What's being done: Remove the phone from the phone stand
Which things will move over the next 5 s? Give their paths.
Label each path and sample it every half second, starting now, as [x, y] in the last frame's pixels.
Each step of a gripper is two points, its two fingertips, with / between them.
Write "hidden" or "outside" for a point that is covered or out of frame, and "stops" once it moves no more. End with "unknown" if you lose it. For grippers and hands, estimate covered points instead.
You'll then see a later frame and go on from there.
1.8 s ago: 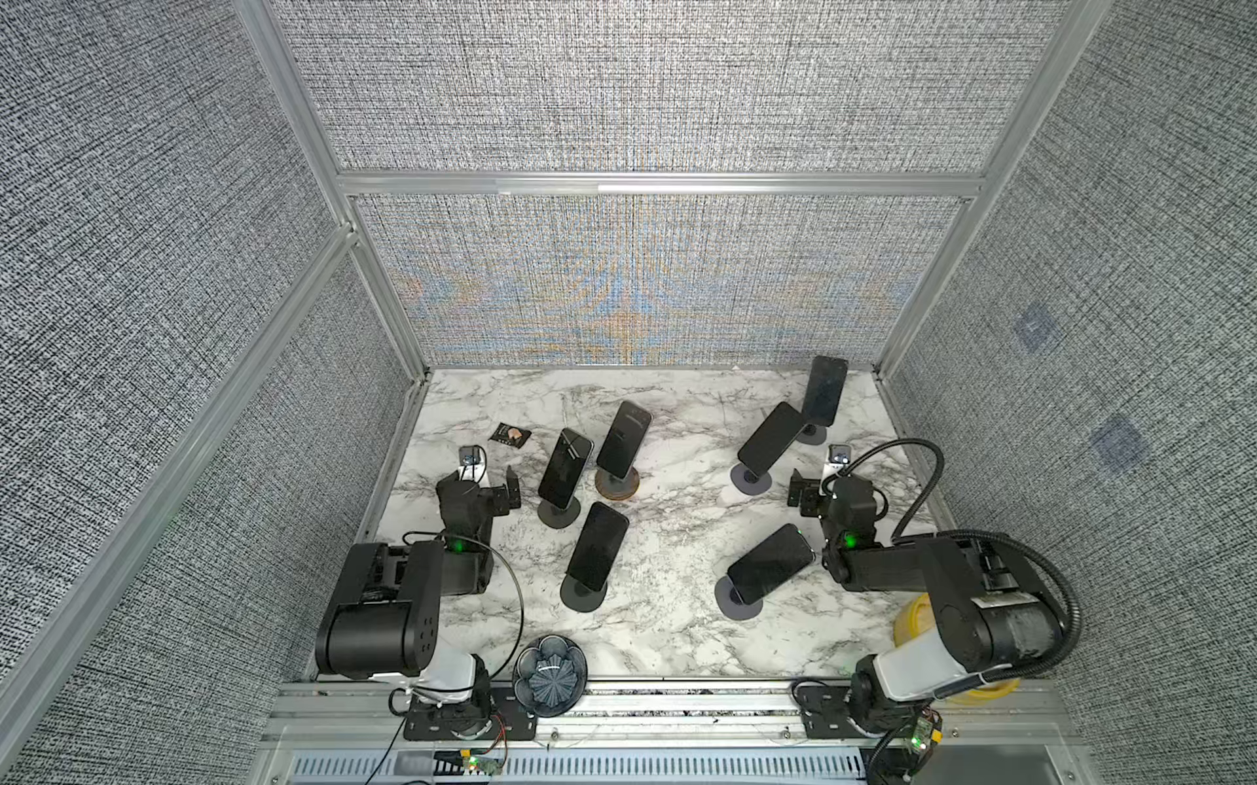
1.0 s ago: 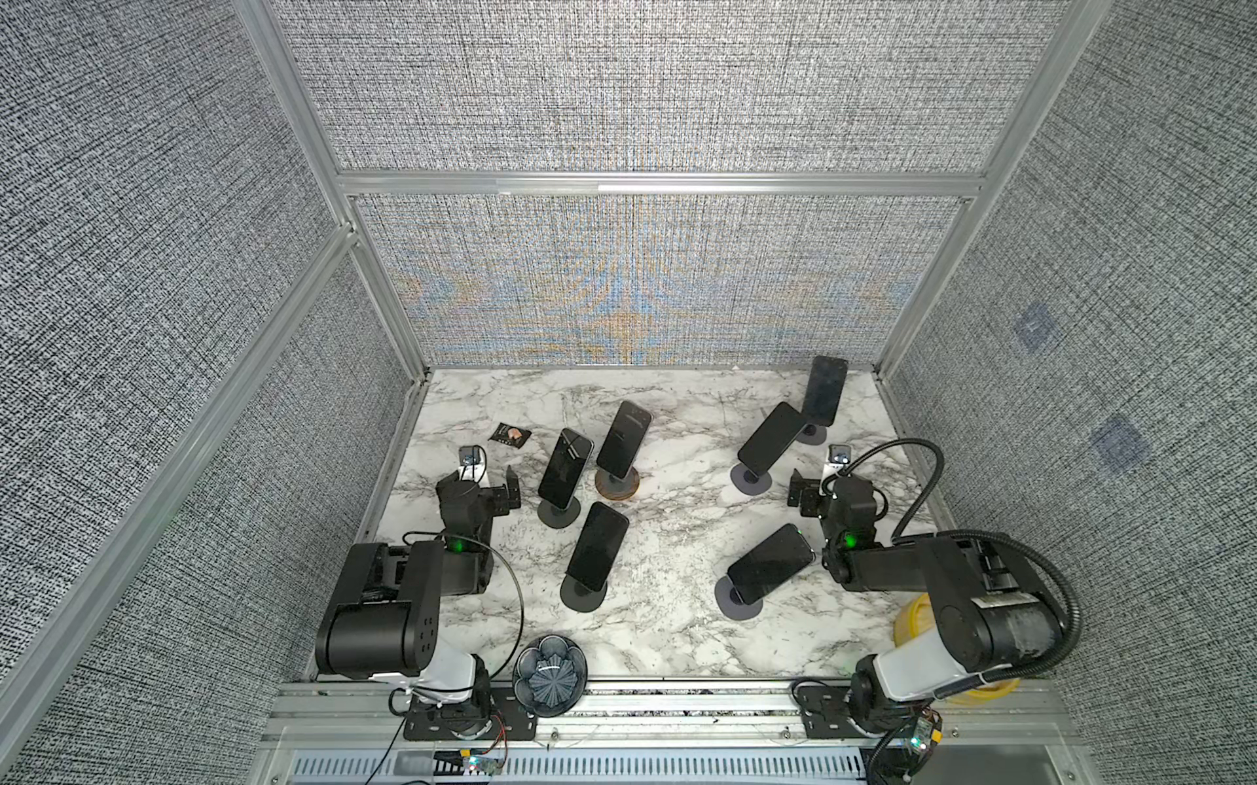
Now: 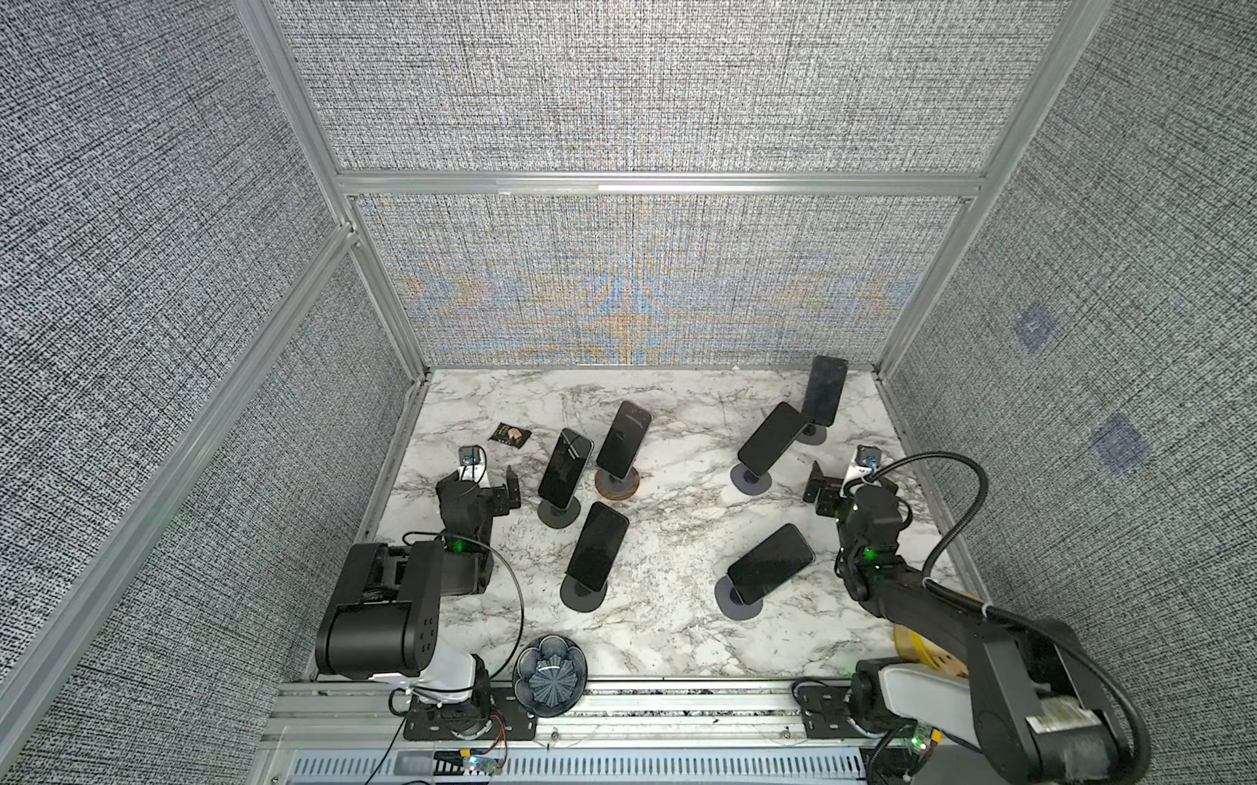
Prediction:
black smartphone: [770, 438] [770, 438] [770, 438] [770, 438] [770, 438] [770, 438] [770, 438] [772, 440] [775, 437] [762, 434] [727, 441]
robot's left gripper: [458, 474]/[508, 469] [408, 458]/[461, 433] [443, 521]/[488, 494] stops
robot's right gripper: [817, 463]/[870, 472] [858, 433]/[904, 465] [791, 410]/[842, 436] [775, 405]/[823, 431] [776, 414]/[818, 441] [769, 411]/[810, 438] [769, 414]/[808, 439] [774, 419]/[807, 440] [776, 414]/[807, 433] [763, 397]/[798, 412] [711, 417]/[749, 422]

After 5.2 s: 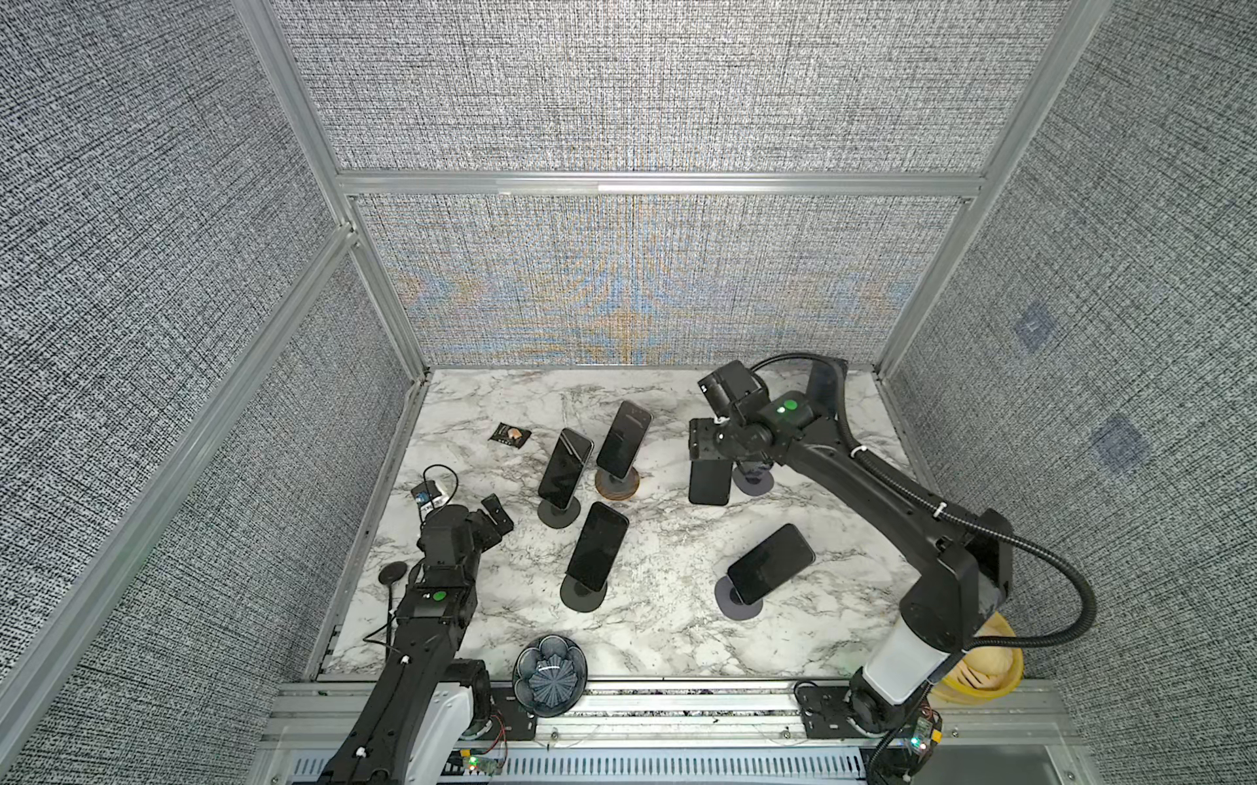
black smartphone: [711, 463] [683, 538] [666, 585] [666, 607] stops
robot's left gripper: [449, 524]/[494, 498] [450, 523]/[496, 497] [450, 522]/[495, 496] [449, 523]/[494, 496] [448, 522]/[493, 495] [447, 522]/[493, 495] [446, 523]/[491, 496] [445, 523]/[491, 496] [442, 515]/[488, 488] [448, 482]/[499, 461] [493, 446]/[544, 435]
robot's right gripper: [694, 443]/[732, 443] [659, 519]/[696, 515] [642, 562]/[679, 560] [646, 588]/[683, 586] [648, 596]/[687, 595] [650, 591]/[691, 590] [657, 557]/[700, 560] [715, 499]/[760, 505] [777, 485]/[821, 500] [783, 479]/[835, 506] [802, 520]/[853, 563]

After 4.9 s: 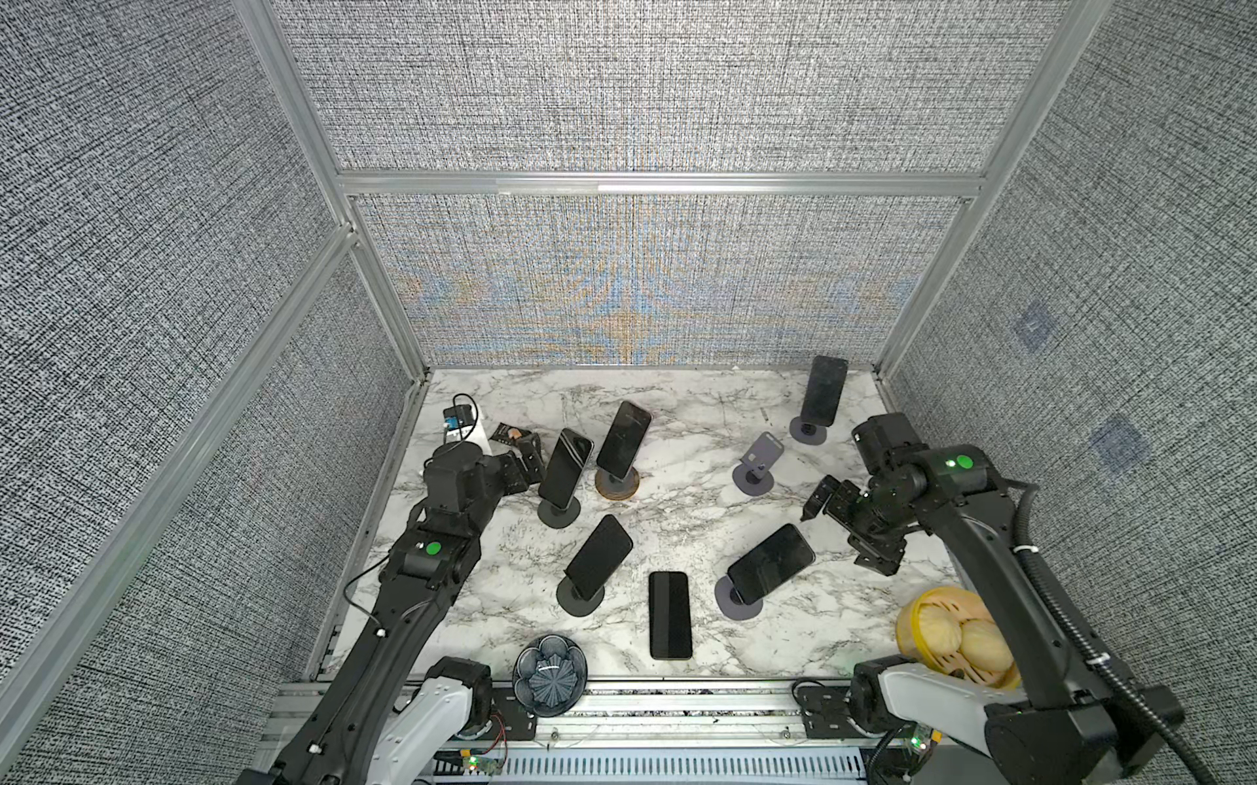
black smartphone: [770, 563] [770, 563] [770, 563] [770, 563] [770, 563] [770, 563] [769, 562] [768, 560] [768, 556] [770, 540] [764, 508]
robot's left gripper: [485, 449]/[536, 437] [555, 428]/[606, 439] [610, 433]/[654, 464] [621, 447]/[661, 482] [623, 452]/[662, 486] [624, 455]/[662, 489] [624, 457]/[663, 491] [624, 458]/[663, 491] [635, 456]/[673, 489] [633, 448]/[673, 479] [625, 440]/[668, 468]
robot's right gripper: [804, 518]/[856, 560] [796, 530]/[838, 582] [780, 526]/[815, 579] [768, 529]/[803, 580] [763, 535]/[795, 582] [759, 536]/[789, 580] [760, 541]/[786, 578] [762, 539]/[786, 575] [761, 535]/[787, 569] [762, 516]/[791, 548] [750, 487]/[783, 511]

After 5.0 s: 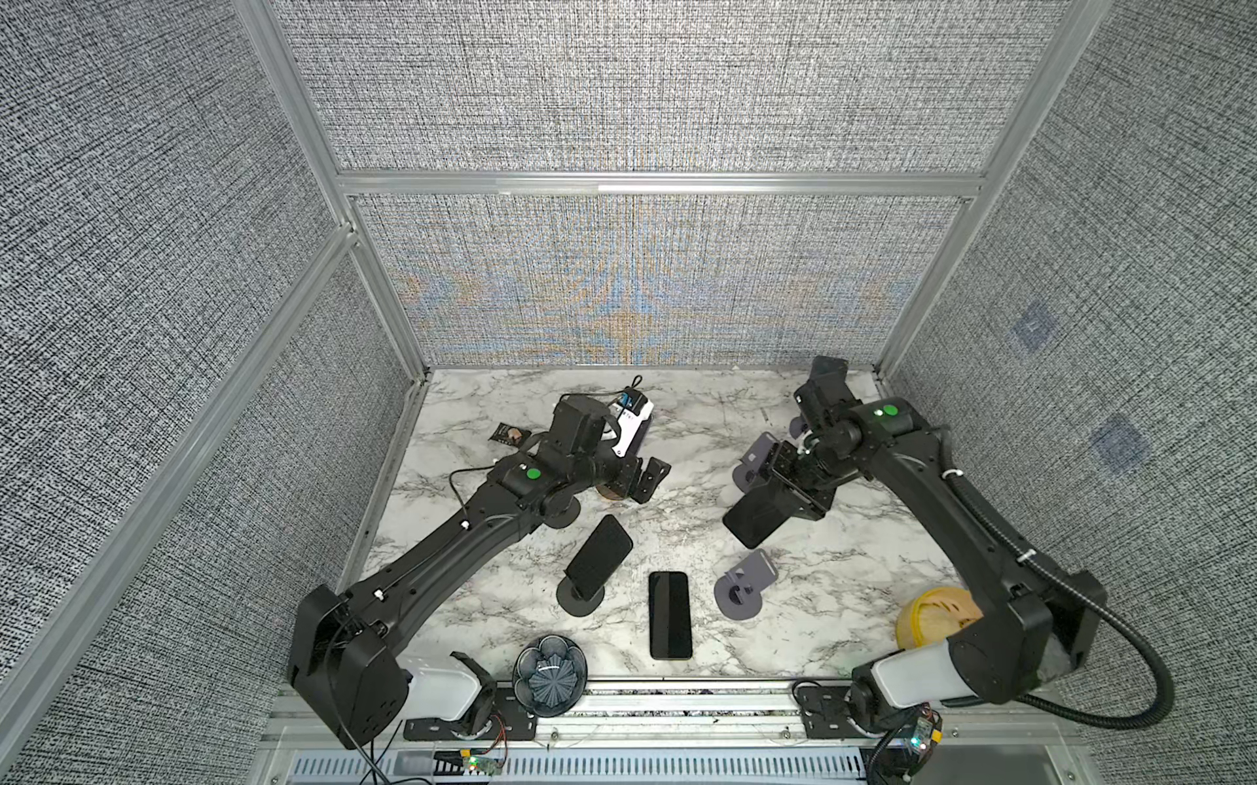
black smartphone: [764, 508] [752, 491] [742, 500] [732, 517] [724, 529] stops
robot's left gripper: [625, 440]/[668, 468] [580, 433]/[631, 455] [554, 439]/[609, 457] [556, 445]/[611, 463] [559, 448]/[613, 466] [559, 449]/[613, 466] [557, 449]/[612, 465] [546, 458]/[602, 469] [569, 497]/[617, 524] [589, 520]/[626, 556] [599, 514]/[634, 551]
robot's right gripper: [750, 487]/[783, 511] [732, 474]/[767, 488] [722, 493]/[758, 496] [713, 514]/[747, 508] [706, 521]/[736, 512] [701, 528]/[730, 520] [700, 529]/[731, 520] [694, 520]/[729, 511] [694, 477]/[734, 471] [715, 469]/[764, 462] [731, 470]/[780, 458]

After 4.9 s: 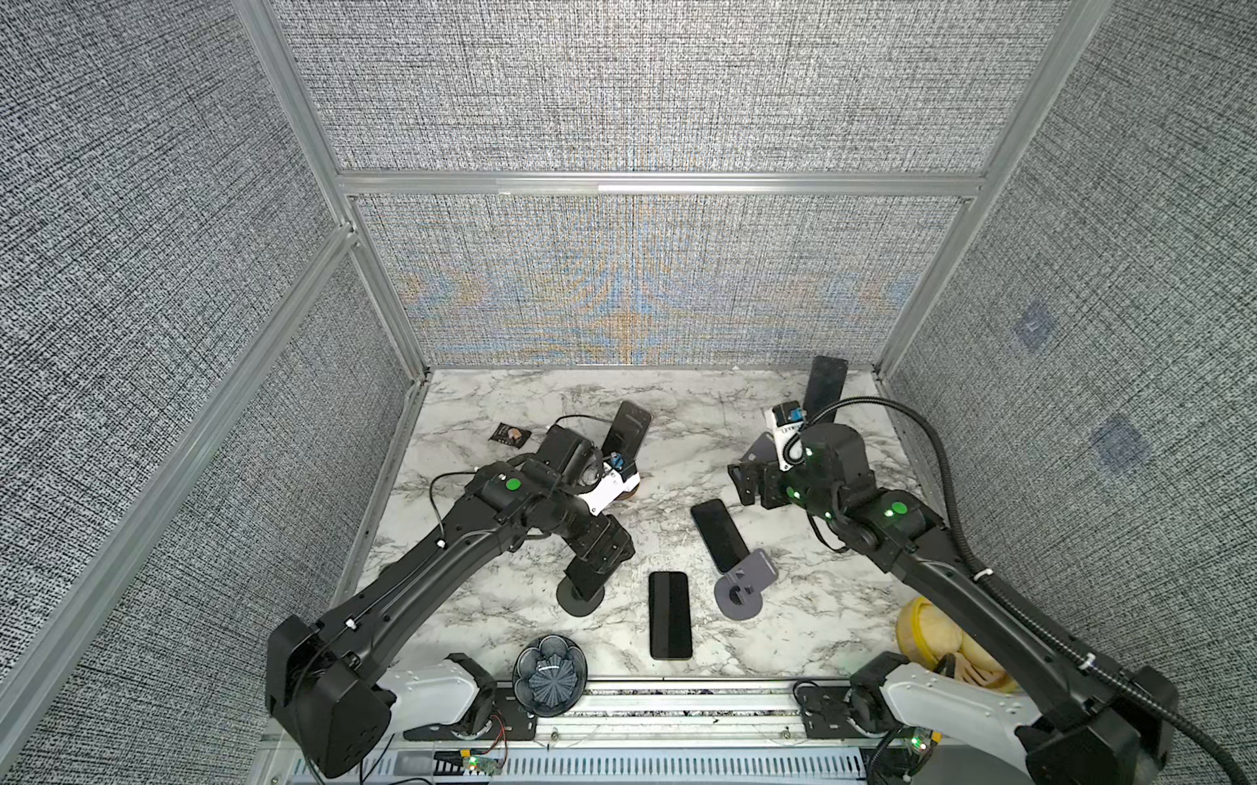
black smartphone: [599, 555] [599, 555] [599, 555] [599, 555] [599, 555] [603, 550] [621, 534] [648, 532] stops
robot's left gripper: [597, 517]/[632, 554] [603, 517]/[635, 556] [600, 523]/[631, 563] [599, 528]/[626, 567] [604, 528]/[626, 560] [608, 523]/[630, 554] [622, 500]/[647, 530] [651, 499]/[676, 525] [657, 503]/[681, 528] [653, 512]/[675, 537] [651, 519]/[673, 542]
robot's right gripper: [730, 468]/[779, 456] [734, 467]/[784, 456] [734, 468]/[785, 456] [739, 467]/[790, 456] [741, 471]/[793, 461] [743, 470]/[795, 461] [762, 466]/[816, 461] [801, 462]/[859, 469] [805, 467]/[862, 478] stops

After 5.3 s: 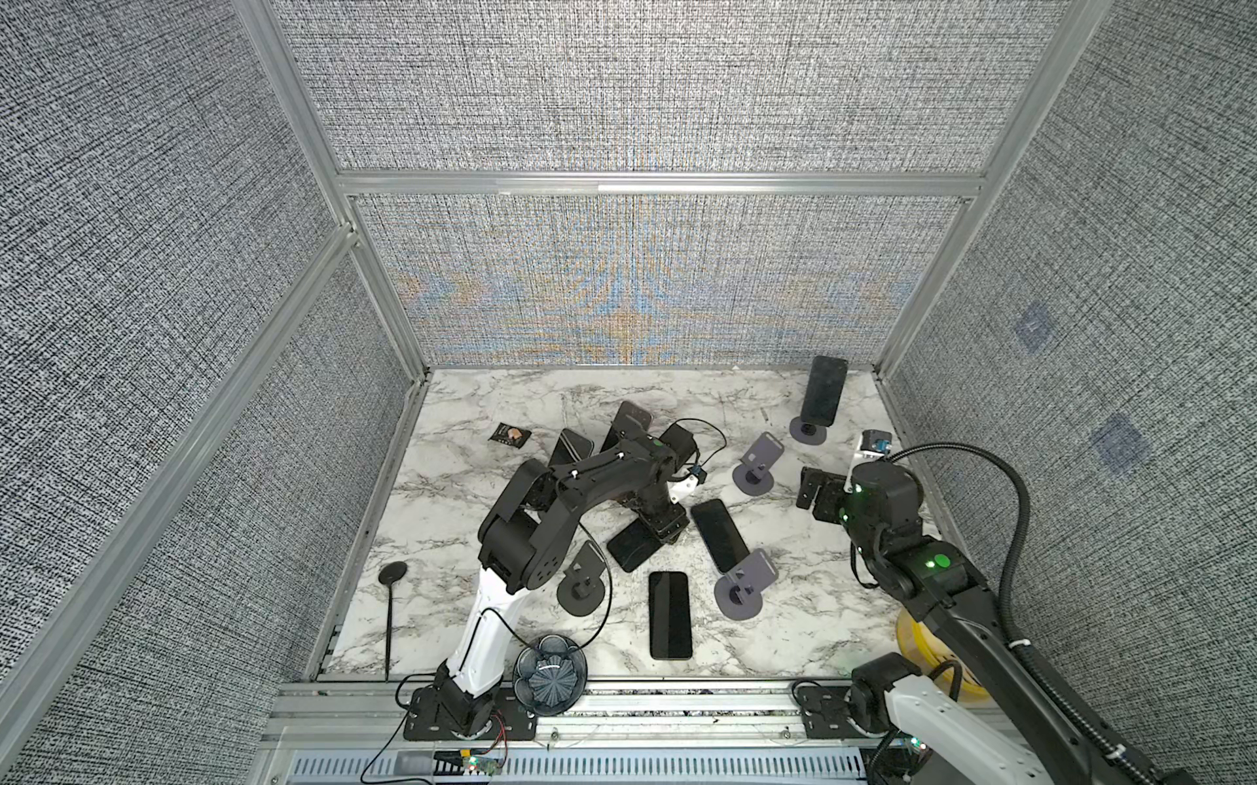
robot's left gripper: [651, 519]/[672, 543] [650, 521]/[671, 545] [649, 521]/[671, 546] [649, 521]/[672, 546] [649, 520]/[673, 545] [655, 487]/[680, 515] [636, 455]/[668, 483] [534, 457]/[578, 471] [474, 481]/[521, 478] [460, 480]/[506, 475] [454, 479]/[507, 471]
robot's right gripper: [805, 470]/[861, 481] [806, 469]/[862, 481] [808, 469]/[864, 481] [807, 471]/[863, 483] [807, 471]/[863, 484] [796, 472]/[849, 483] [777, 455]/[826, 466] [788, 407]/[838, 417] [812, 373]/[861, 384] [808, 367]/[854, 375] [809, 371]/[852, 376]

